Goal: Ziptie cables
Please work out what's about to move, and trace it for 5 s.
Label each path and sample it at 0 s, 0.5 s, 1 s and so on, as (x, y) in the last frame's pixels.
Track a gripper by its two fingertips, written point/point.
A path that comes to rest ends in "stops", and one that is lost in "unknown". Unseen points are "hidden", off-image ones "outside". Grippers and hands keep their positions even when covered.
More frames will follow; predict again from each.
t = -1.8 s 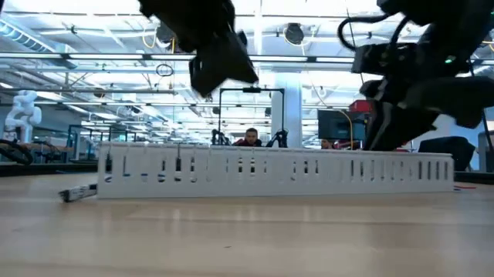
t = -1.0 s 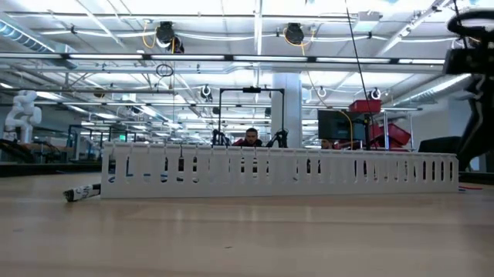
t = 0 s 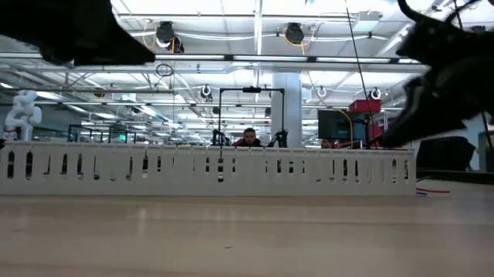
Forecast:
long white duct cover: hidden hidden hidden hidden hidden hidden hidden hidden (290, 142) (321, 130) (333, 178)
robot's left gripper: (144, 61)/(154, 59) (151, 70)/(161, 74) (170, 107)/(179, 115) (229, 127)/(234, 132) (227, 136)/(231, 140) (227, 135)/(231, 139) (224, 135)/(228, 140) (212, 150)/(217, 154) (205, 111)/(210, 113) (197, 96)/(201, 91) (204, 128)/(208, 124)
robot's right gripper: (384, 147)/(382, 144) (304, 118)/(304, 117) (293, 152)/(293, 151) (289, 170)/(288, 170) (298, 178)/(297, 178) (288, 157)/(288, 157) (293, 179)/(293, 179) (293, 178)/(293, 178) (309, 128)/(309, 128) (335, 108)/(336, 108) (332, 85)/(332, 85)

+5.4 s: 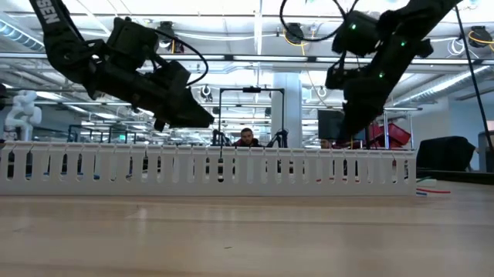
long white duct cover: (333, 178) (333, 178) (329, 178) (318, 120) (354, 142) (374, 177) (367, 181) (364, 181) (347, 155) (335, 128) (334, 121)
robot's left gripper: (210, 124)/(214, 119) (208, 127)/(212, 125) (204, 126)/(208, 127) (202, 130)/(207, 130) (201, 124)/(204, 131) (212, 122)/(213, 125) (220, 113)/(221, 110) (218, 115)/(221, 111) (214, 120)/(219, 117) (222, 102)/(225, 93) (226, 118)/(229, 104)
robot's right gripper: (337, 142)/(337, 142) (338, 182)/(342, 180) (339, 186)/(339, 186) (325, 104)/(325, 104) (338, 83)/(338, 83) (338, 123)/(338, 123) (365, 178)/(365, 177) (352, 188)/(352, 188) (339, 157)/(339, 157) (333, 113)/(333, 113) (335, 108)/(335, 108)

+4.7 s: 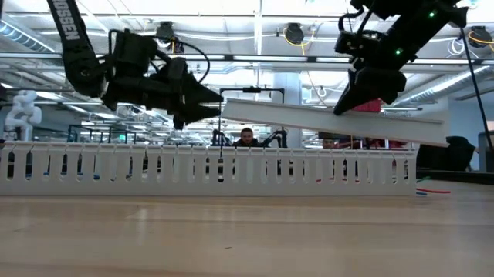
white slotted cable duct: (205, 169) (205, 169) (205, 169) (205, 169) (205, 169) (205, 169) (205, 169) (205, 169) (205, 169) (205, 169) (195, 168)
long white duct cover: (334, 122) (333, 121) (327, 123) (360, 131) (375, 134) (377, 133) (377, 134) (374, 131) (382, 135) (387, 135) (391, 135)
robot's left gripper: (221, 111)/(224, 98) (237, 110)/(239, 97) (248, 100)/(248, 100) (259, 101)/(259, 102) (291, 91)/(291, 91) (294, 93)/(294, 93) (295, 91)/(294, 92) (291, 93)/(290, 95) (201, 117)/(199, 117) (220, 134)/(219, 125) (208, 186)/(209, 187)
robot's right gripper: (335, 110)/(335, 110) (335, 108)/(335, 108) (337, 110)/(337, 110) (350, 58)/(339, 70) (347, 87)/(334, 105) (346, 115)/(334, 127) (346, 130)/(335, 136) (345, 130)/(336, 135) (348, 141)/(341, 140) (344, 142)/(340, 137) (350, 143)/(345, 139)

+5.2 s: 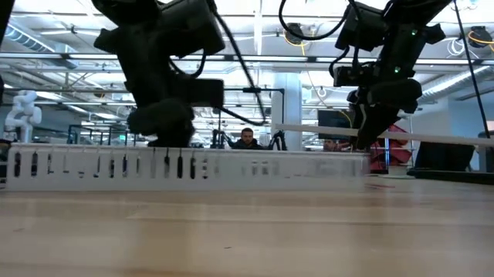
white slotted cable duct: (188, 168) (191, 165) (184, 166) (178, 167) (178, 167) (180, 167) (191, 167) (188, 167) stops
long white duct cover: (392, 135) (397, 135) (399, 135) (403, 137) (413, 143) (412, 151) (410, 148) (402, 140) (403, 144) (413, 144) (408, 145)
multicoloured wire bundle: (190, 183) (198, 178) (188, 178) (180, 178) (180, 178) (183, 178) (195, 177) (191, 177) stops
robot's left gripper: (191, 189)/(191, 189) (183, 168)/(182, 168) (170, 169)/(169, 170) (176, 148)/(170, 151) (239, 144)/(238, 144) (246, 151)/(245, 153) (238, 174)/(243, 179) (234, 161)/(244, 167) (241, 139)/(248, 143) (263, 140)/(263, 141) (270, 135)/(270, 136)
robot's right gripper: (357, 146)/(351, 142) (369, 148)/(360, 144) (373, 148)/(363, 143) (379, 150)/(369, 144) (393, 158)/(380, 151) (398, 170)/(384, 162) (389, 162)/(377, 153) (381, 152)/(373, 145) (380, 157)/(373, 150) (393, 157)/(384, 150) (388, 157)/(379, 151)

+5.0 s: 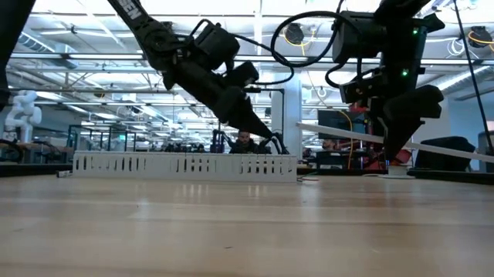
long white duct cover: (408, 145) (405, 146) (404, 157) (394, 153) (391, 150) (389, 148) (388, 148) (388, 148) (388, 150) (389, 152) (391, 157)
robot's left gripper: (270, 135)/(270, 136) (274, 164)/(280, 166) (269, 171)/(273, 173) stops
robot's right gripper: (388, 157)/(379, 151) (387, 157)/(378, 151) (378, 168)/(371, 164) (367, 165)/(358, 161) (366, 174)/(357, 170) (365, 161)/(357, 158) (366, 166)/(358, 163) (367, 165)/(359, 162) (363, 161)/(356, 159) (369, 166)/(360, 164) (371, 171)/(361, 169)

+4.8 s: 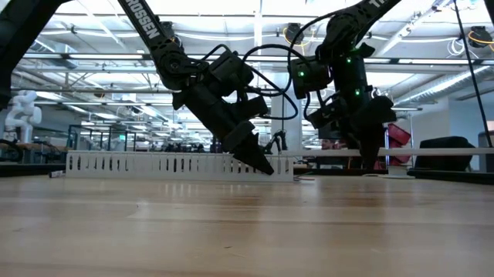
long white duct cover: (389, 152) (391, 160) (388, 155) (390, 155) (392, 160) (390, 162) (384, 161) stops
robot's right gripper: (369, 166)/(360, 164) (372, 171)/(362, 169) (365, 167)/(356, 166) (369, 166)/(361, 165) (371, 170)/(362, 168) (372, 172)/(362, 170) (364, 173)/(355, 171) (362, 171)/(352, 168) (343, 146)/(331, 144) (302, 95)/(305, 97) (293, 119)/(293, 119)

